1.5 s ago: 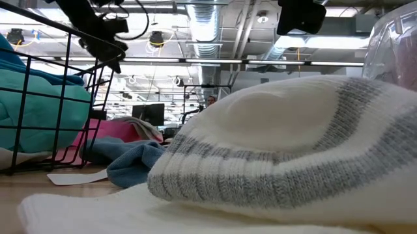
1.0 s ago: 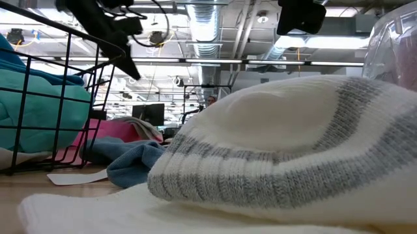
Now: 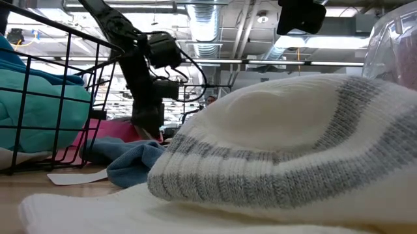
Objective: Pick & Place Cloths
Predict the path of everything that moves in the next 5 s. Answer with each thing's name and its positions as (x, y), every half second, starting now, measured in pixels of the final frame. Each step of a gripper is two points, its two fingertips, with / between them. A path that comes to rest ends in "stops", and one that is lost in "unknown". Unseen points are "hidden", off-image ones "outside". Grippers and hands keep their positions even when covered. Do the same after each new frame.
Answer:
robot's left gripper: (160, 127)/(159, 137) (159, 135)/(159, 140) (162, 116)/(162, 116) (126, 76)/(126, 76) (119, 79)/(121, 79) (128, 72)/(131, 71) (132, 95)/(137, 97) (141, 117)/(140, 126) (138, 133)/(135, 143) (145, 126)/(145, 126) (127, 81)/(127, 81)

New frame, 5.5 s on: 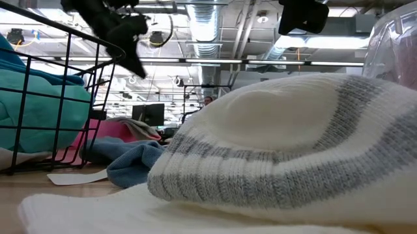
gray sock with pink trim: (137, 129) (136, 129) (135, 129) (131, 125) (109, 105) (99, 105) (97, 113) hidden hidden hidden hidden
robot's left gripper: (144, 79)/(145, 77) (154, 109)/(154, 117) (149, 128)/(145, 141) (150, 124)/(150, 125) (125, 83)/(125, 83) (96, 103)/(97, 104) (88, 99)/(97, 103) (117, 94)/(128, 89) (120, 106)/(130, 104) (129, 94)/(137, 89) (136, 35)/(138, 10)
robot's right gripper: (280, 14)/(280, 40) (280, 14)/(280, 40) (280, 14)/(281, 40) (280, 14)/(281, 40) (279, 15)/(279, 40) (274, 13)/(275, 38) (274, 13)/(275, 38) (274, 12)/(275, 38) (273, 12)/(274, 38) (273, 11)/(275, 37) (264, 3)/(266, 31)

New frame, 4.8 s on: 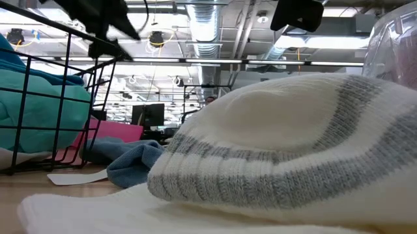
white sock with gray stripes: (274, 162) (274, 162) (274, 162) (274, 162) (260, 145) hidden hidden (182, 5) (161, 23) (141, 54) (121, 86)
robot's left gripper: (133, 61)/(140, 44) outside outside outside outside outside outside outside (149, 37)/(149, 37) (101, 83)/(101, 83) (84, 102)/(89, 104)
robot's right gripper: (270, 10)/(272, 36) outside/(261, 15) (310, 20)/(296, 61) (317, 45)/(271, 87) outside outside outside outside outside outside outside/(240, 5)

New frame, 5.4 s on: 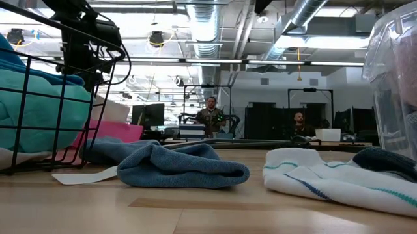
white sock with gray stripes: (104, 110) (104, 114) (104, 120) (104, 121) stops
blue sock: (169, 164) (169, 164) (169, 164) (169, 164) (169, 164) (171, 162) (172, 159) (192, 55) (108, 48) (105, 90) (99, 108)
robot's left gripper: (77, 102)/(85, 107) (88, 85)/(98, 87) (144, 2)/outside (157, 33)/(139, 0) (199, 89)/(198, 68) (185, 157)/(175, 162) (183, 174)/(182, 176) (193, 42)/(193, 42) (116, 38)/(116, 38) (99, 89)/(99, 89) (84, 96)/(90, 100)
robot's right gripper: (248, 1)/(256, 19) outside/(258, 7) outside outside outside outside outside outside outside outside outside

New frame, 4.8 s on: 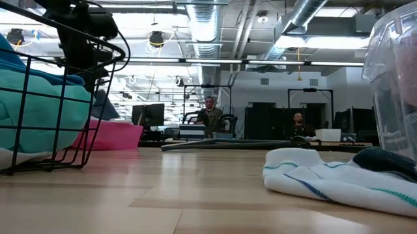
white sock with teal stripes: (345, 179) (345, 179) (345, 180) (327, 163) (254, 94) hidden hidden hidden (143, 45) (129, 69) (114, 93)
robot's left gripper: (88, 96)/(91, 98) (85, 80)/(99, 79) outside outside outside outside outside outside (141, 53)/(141, 53) (97, 98)/(99, 98) (97, 97)/(107, 97)
robot's right gripper: outside outside (288, 102)/(276, 108) outside/(308, 203) (223, 51)/(223, 52) outside outside outside outside outside outside

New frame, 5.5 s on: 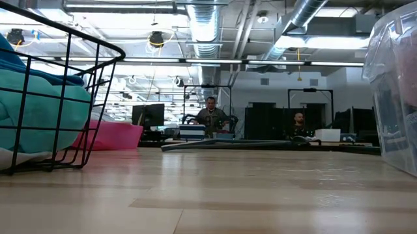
robot's left gripper: outside outside outside (107, 21)/(107, 21) (106, 22)/(106, 22) (115, 60)/(115, 60) stops
robot's right gripper: outside outside outside (336, 21)/(336, 21) (339, 22)/(339, 22) (337, 27)/(337, 27) (335, 30)/(335, 30) stops

